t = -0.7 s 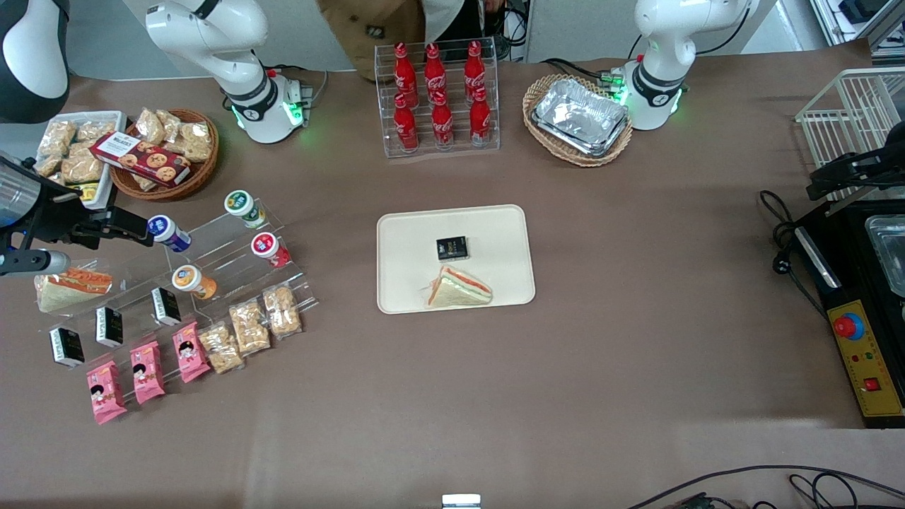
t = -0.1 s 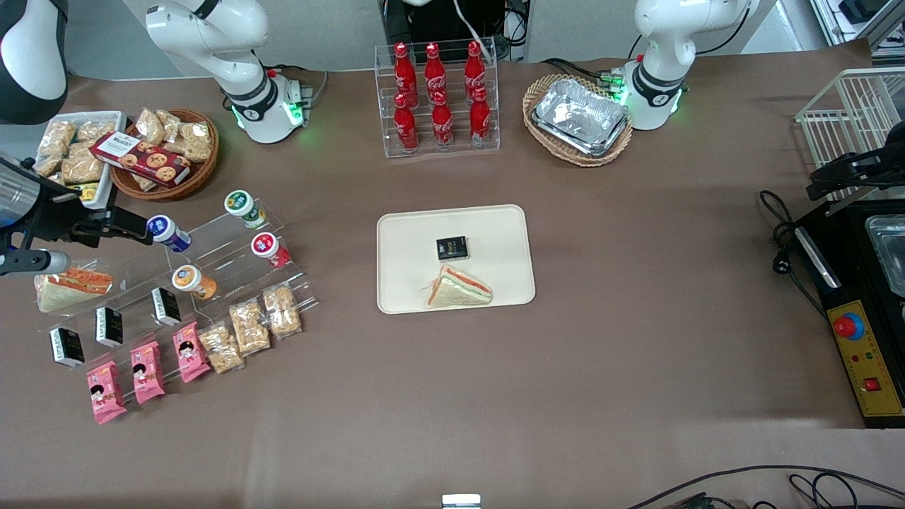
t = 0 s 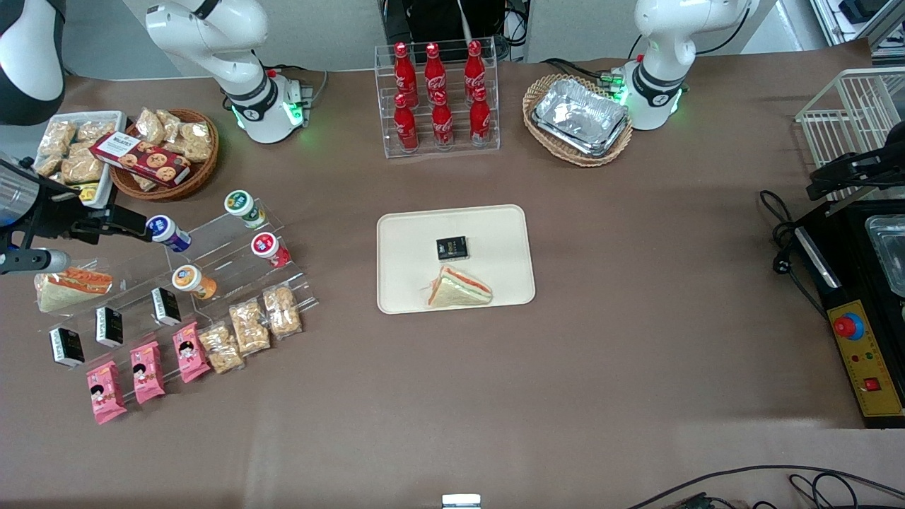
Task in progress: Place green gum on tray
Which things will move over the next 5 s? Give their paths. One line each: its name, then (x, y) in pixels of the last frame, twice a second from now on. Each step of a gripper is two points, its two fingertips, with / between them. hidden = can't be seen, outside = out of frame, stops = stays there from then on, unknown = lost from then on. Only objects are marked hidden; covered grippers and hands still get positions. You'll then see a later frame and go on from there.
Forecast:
green gum bottle: (245, 209) (245, 209) (245, 209) (245, 209) (245, 209) (245, 209) (223, 213) (190, 219) (222, 216) (308, 215) (370, 233)
gripper: (102, 239)/(151, 236) (125, 214)/(170, 211) (183, 207)/(225, 203) (207, 215)/(247, 212) (222, 214)/(260, 210) (234, 215)/(260, 212) (221, 219)/(245, 214) (165, 223)/(193, 218) (175, 223)/(205, 219) (289, 212)/(317, 211) (362, 238)/(386, 238)

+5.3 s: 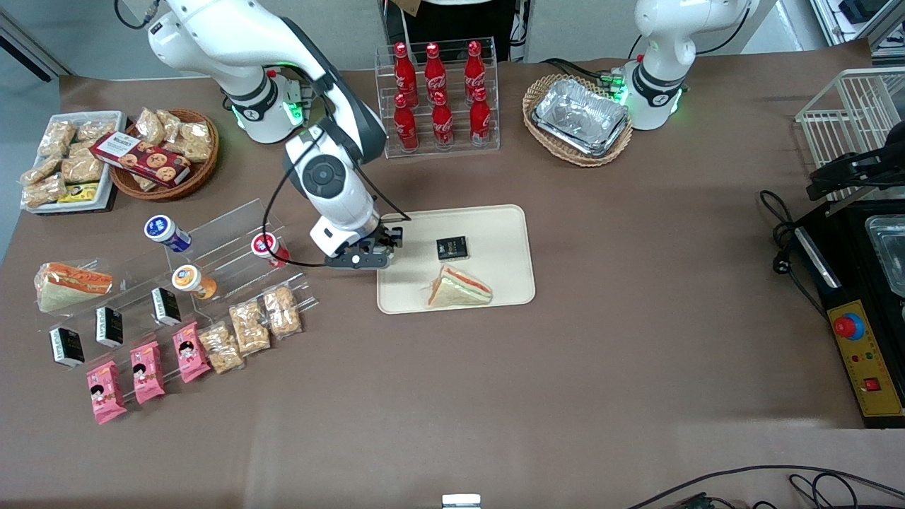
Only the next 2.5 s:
gripper: (371, 249)/(394, 248) (378, 249)/(400, 249) (368, 252)/(404, 252) (299, 259)/(339, 257) (221, 245)/(265, 242) (148, 235)/(197, 233)

